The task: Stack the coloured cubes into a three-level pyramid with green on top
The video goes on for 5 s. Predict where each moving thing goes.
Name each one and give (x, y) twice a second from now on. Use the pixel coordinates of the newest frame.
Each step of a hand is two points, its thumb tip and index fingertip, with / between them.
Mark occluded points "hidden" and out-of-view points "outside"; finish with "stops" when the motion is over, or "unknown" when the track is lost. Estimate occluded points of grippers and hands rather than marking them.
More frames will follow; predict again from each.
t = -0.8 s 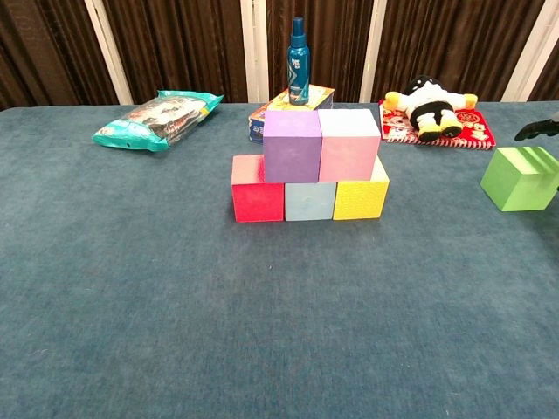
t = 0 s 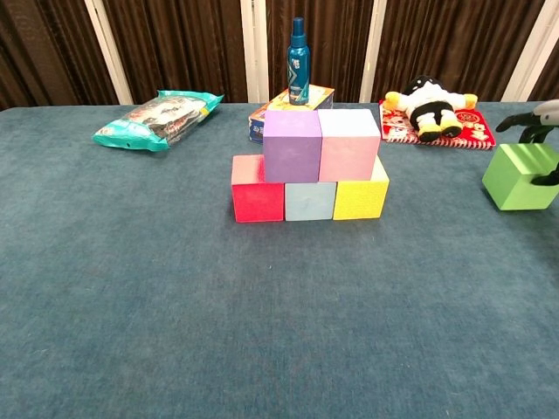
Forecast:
green cube: (524, 176) (533, 119) (480, 55) (377, 36) (324, 52) (320, 70) (321, 82) (321, 85) (321, 87) (325, 89) (325, 93)
robot hand: (532, 182)/(497, 130) (547, 124)/(509, 64) (489, 50)/(453, 15) (378, 27)/(352, 0) (321, 46)/(302, 7) (313, 67)/(297, 18) (313, 79)/(300, 31) (314, 83)/(300, 35) (314, 85)/(300, 37) (318, 87)/(303, 39) (318, 91)/(303, 43)

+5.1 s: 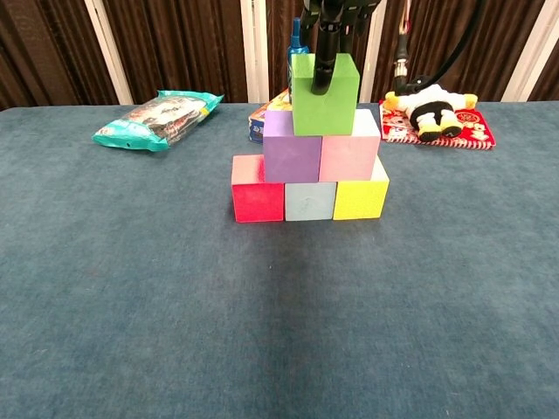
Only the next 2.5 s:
robot hand: (318, 93)/(303, 44) (317, 95)/(301, 47) (315, 94)/(298, 47) (312, 85)/(293, 36) (368, 43)/(354, 10) (488, 37)/(494, 0)

